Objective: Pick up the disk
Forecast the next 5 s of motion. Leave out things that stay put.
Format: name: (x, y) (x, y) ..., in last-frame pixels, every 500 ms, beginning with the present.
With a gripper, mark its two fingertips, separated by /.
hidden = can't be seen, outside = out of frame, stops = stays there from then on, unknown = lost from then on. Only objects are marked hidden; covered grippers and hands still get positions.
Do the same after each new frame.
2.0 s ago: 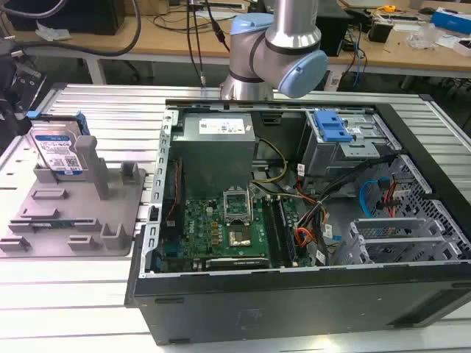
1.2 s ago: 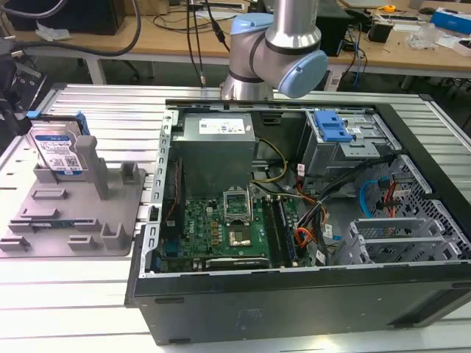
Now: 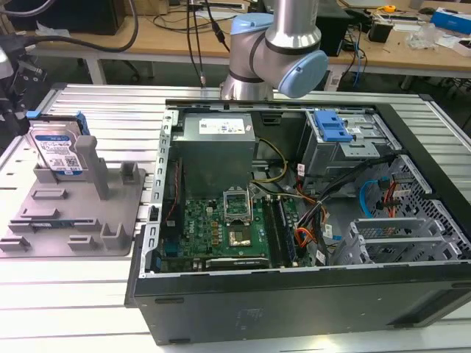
black two-finger gripper: (26, 118)/(21, 134) (28, 118)/(20, 134) (29, 119)/(19, 135) (31, 121)/(18, 135) (33, 124)/(16, 136) (35, 126)/(15, 137) (33, 125)/(14, 138) (32, 125)/(13, 139) (31, 125)/(13, 141) stops

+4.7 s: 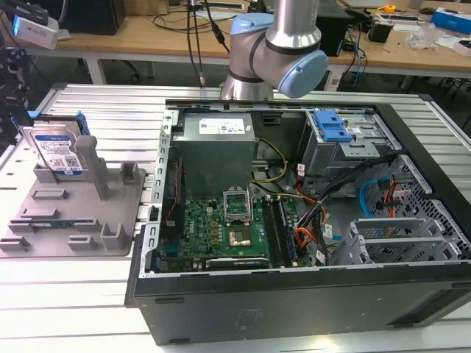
black two-finger gripper: (29, 124)/(12, 143) (29, 122)/(12, 140) (29, 120)/(12, 138) (29, 114)/(13, 131) (30, 105)/(14, 121) (30, 100)/(14, 116) (28, 100)/(13, 116) (27, 101)/(13, 117) (26, 103)/(14, 119) (27, 105)/(17, 121) (28, 108)/(20, 122)

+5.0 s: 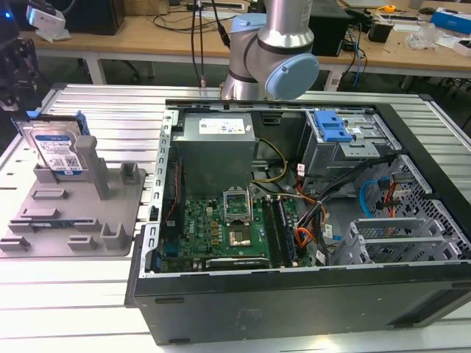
black two-finger gripper: (28, 108)/(20, 122) (30, 111)/(22, 124) (32, 113)/(24, 126) (33, 116)/(25, 129) (35, 118)/(27, 131) (36, 119)/(28, 133) (37, 121)/(29, 135) (38, 123)/(30, 136) (38, 126)/(32, 138) stops

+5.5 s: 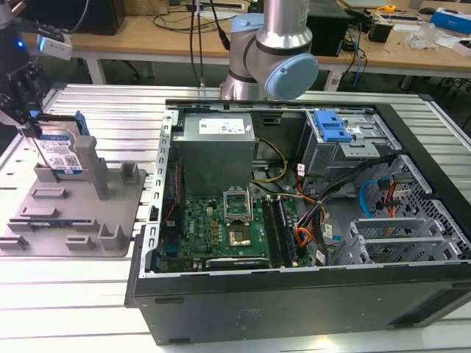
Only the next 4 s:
hard disk in blue caddy: (57, 146) (53, 134) (48, 123) (44, 112) (37, 97) (29, 80) (21, 62) (15, 47) (14, 44)
black two-finger gripper: (37, 129)/(33, 137) (30, 115)/(26, 123) (23, 101)/(18, 110) (15, 88)/(11, 97) outside outside outside outside outside

